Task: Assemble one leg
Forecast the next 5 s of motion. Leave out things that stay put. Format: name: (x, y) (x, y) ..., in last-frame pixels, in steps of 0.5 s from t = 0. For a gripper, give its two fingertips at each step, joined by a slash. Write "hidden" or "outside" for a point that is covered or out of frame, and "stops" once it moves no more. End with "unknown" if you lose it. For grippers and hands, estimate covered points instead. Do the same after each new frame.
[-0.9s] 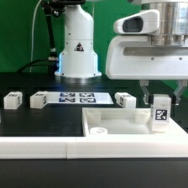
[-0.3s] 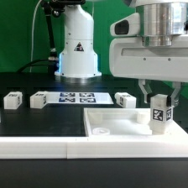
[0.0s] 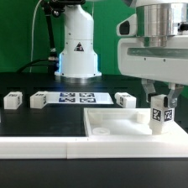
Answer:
gripper: (156, 103)/(167, 106) (159, 103)/(165, 107) (155, 101)/(170, 109) (148, 102)/(181, 107) (143, 103)/(180, 106) (146, 104)/(174, 105) (152, 104)/(169, 105) (152, 104)/(166, 106) (156, 103)/(164, 107) (158, 104)/(164, 107) (146, 102)/(172, 108)

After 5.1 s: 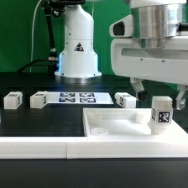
white table leg with tags: (162, 116) (162, 116) (161, 116) (158, 116) (157, 116) (160, 116) (163, 116) (163, 116) (163, 116) (163, 116) (161, 116)
gripper: (145, 101)/(175, 107) (145, 100)/(182, 104) (142, 102)/(177, 103) (151, 102)/(167, 103) (150, 103)/(165, 105) (158, 102)/(166, 106) (161, 102)/(164, 106) (161, 100)/(167, 109) (153, 100)/(172, 108) (149, 100)/(183, 106) (145, 103)/(180, 105)

